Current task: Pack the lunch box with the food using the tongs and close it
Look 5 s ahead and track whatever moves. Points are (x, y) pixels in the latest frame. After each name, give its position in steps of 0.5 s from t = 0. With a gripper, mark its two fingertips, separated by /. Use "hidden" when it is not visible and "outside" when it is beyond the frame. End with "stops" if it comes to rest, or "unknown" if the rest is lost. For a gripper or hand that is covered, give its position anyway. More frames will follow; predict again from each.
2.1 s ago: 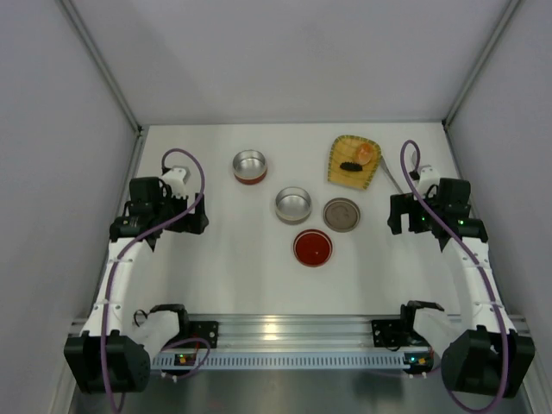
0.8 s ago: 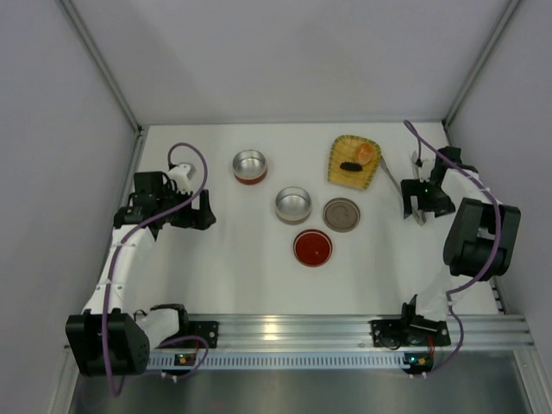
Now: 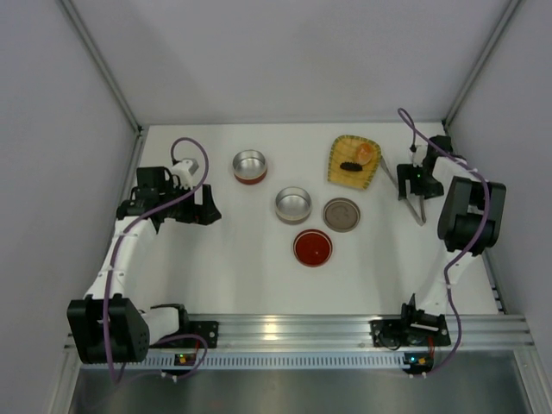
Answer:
metal tongs: (408, 187) (415, 186) (424, 184) (428, 180) (412, 172) (392, 160) (379, 155) (375, 154) (373, 152) (369, 154) (368, 157)
robot's right gripper: (399, 199)/(423, 198) (407, 195)/(420, 196) (421, 197)/(429, 198) (426, 189)/(433, 188) (423, 172)/(429, 170) (393, 167)/(400, 165) (370, 160)/(380, 159) (373, 160)/(386, 159) (369, 155)/(383, 155) (361, 163)/(375, 162) (362, 164)/(373, 164)

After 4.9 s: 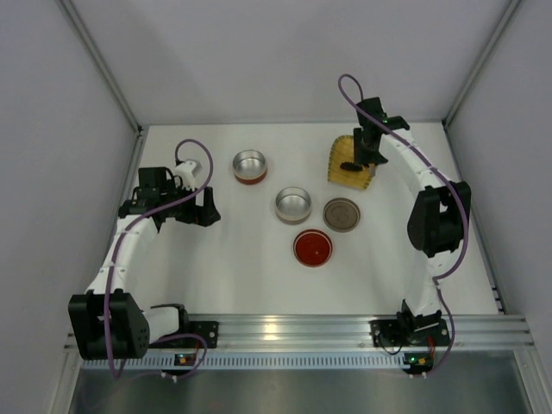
metal tongs: (367, 157) (369, 155) (366, 150) (344, 143) (288, 148) (280, 156) (277, 160) (275, 161) (274, 162) (299, 155) (366, 138)
round orange bun: hidden hidden (353, 143) (317, 136) (257, 143) (253, 155) (251, 159) (249, 162) stops
robot's left gripper: (195, 211)/(219, 216) (196, 211)/(219, 216) (197, 209)/(220, 214) (187, 203)/(208, 203) (189, 205)/(209, 205) (189, 205)/(209, 205) (188, 206)/(209, 206) (188, 207)/(209, 207) (188, 208)/(209, 208) (188, 207)/(209, 208) (186, 206)/(207, 214)
robot's right gripper: (362, 164)/(374, 164) (365, 164)/(373, 163) (370, 157)/(377, 156) (346, 149)/(352, 147) (290, 155)/(295, 150) (281, 163)/(286, 160) (279, 166)/(283, 162) (277, 169)/(282, 165) (274, 171)/(283, 164) (278, 168)/(287, 162) (366, 146)/(377, 141)

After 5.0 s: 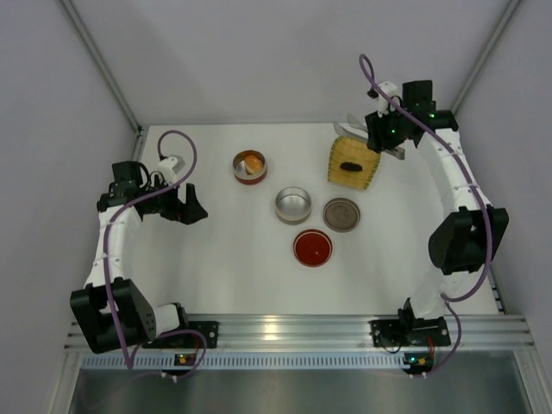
metal tongs: (367, 138) (381, 164) (384, 166) (381, 165) (381, 161) (380, 158) (378, 162) (379, 162) (381, 160) (381, 157) (371, 156)
dark spiky sea cucumber: (351, 166) (351, 166) (350, 165) (348, 163) (348, 164) (347, 165) (347, 165) (348, 166) (352, 166) (351, 161) (337, 159)
robot's right gripper: (367, 147)/(377, 141) (384, 174)/(392, 167) (388, 176)/(394, 169) (385, 174)/(392, 167) (385, 170)/(392, 163) (384, 166)/(390, 158) (381, 171)/(387, 164) (383, 171)/(386, 168) (385, 168)/(388, 165) (386, 164)/(389, 161) (377, 161)/(379, 157)

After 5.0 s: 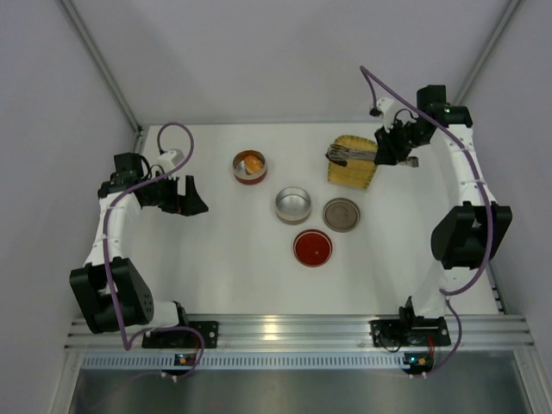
metal tongs: (371, 156) (347, 173) (328, 188) (324, 191) (326, 190) (334, 182) (384, 167) (406, 178) (417, 188) stops
dark spiky sea cucumber: (336, 159) (314, 179) (297, 197) (294, 199) (292, 207) stops
robot's left gripper: (187, 204)/(207, 208) (188, 204)/(208, 208) (188, 204)/(208, 208) (187, 204)/(207, 208) (187, 205)/(207, 209) (187, 205)/(207, 209) (186, 203)/(206, 208) (188, 206)/(208, 210) (187, 206)/(207, 210) (187, 208)/(207, 215) (188, 212)/(207, 219)
robot's right gripper: (374, 162)/(377, 159) (341, 191)/(343, 187) (331, 195)/(333, 191) (330, 195)/(332, 191) (329, 197)/(332, 190) (334, 191)/(337, 186) (423, 171)/(430, 170) (417, 186)/(425, 186) (408, 201)/(427, 200) (404, 187)/(426, 174) (360, 224)/(359, 197)

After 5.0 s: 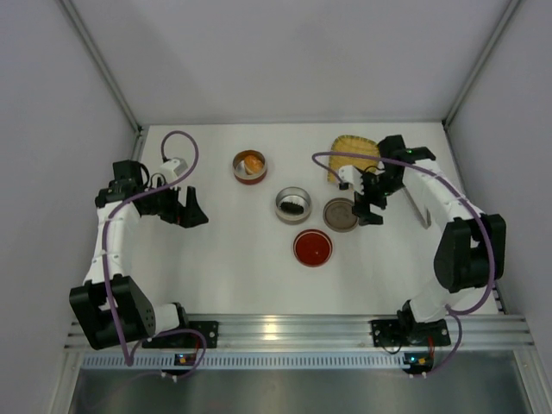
round taupe lid: (342, 215) (342, 215) (341, 215) (341, 215) (341, 215) (341, 215) (336, 201) (323, 193) (318, 196) stops
robot's left gripper: (188, 212)/(207, 219) (189, 213)/(208, 220) (190, 216)/(209, 223) (190, 217)/(209, 223) (190, 218)/(209, 223) (190, 218)/(209, 223) (190, 216)/(209, 222) (207, 206)/(223, 219) (249, 211)/(263, 222) (276, 188)/(291, 195) (297, 195)/(310, 203)
robot's right gripper: (360, 224)/(358, 197) (350, 228)/(346, 211) (349, 235)/(347, 225) (347, 232)/(345, 226) (347, 233)/(345, 227) (347, 236)/(345, 231) (344, 236)/(344, 236) (327, 209)/(327, 209) (324, 208)/(324, 208) stops

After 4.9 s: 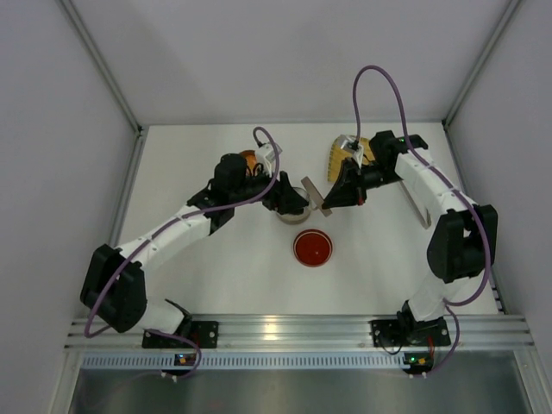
round taupe lid: (317, 197) (317, 197) (315, 198) (304, 186) (298, 189) (296, 198) (293, 196) (298, 193) (295, 191) stops
robot's left gripper: (295, 194)/(308, 202) (306, 195)/(313, 200) (312, 202)/(312, 202) (292, 198)/(293, 198) (289, 187)/(289, 188) (292, 202)/(293, 203) (285, 204)/(285, 204) (294, 198)/(294, 198) (289, 193)/(289, 193) (292, 187)/(293, 187) (294, 184)/(296, 184)
robot's right gripper: (322, 206)/(322, 206) (322, 206)/(322, 206) (322, 206)/(322, 206) (353, 194)/(352, 181) (370, 213)/(385, 193) (339, 207)/(361, 189) (308, 197)/(328, 184) (303, 194)/(312, 189) (293, 193)/(295, 192) (297, 186)/(298, 187) (302, 179)/(303, 181)

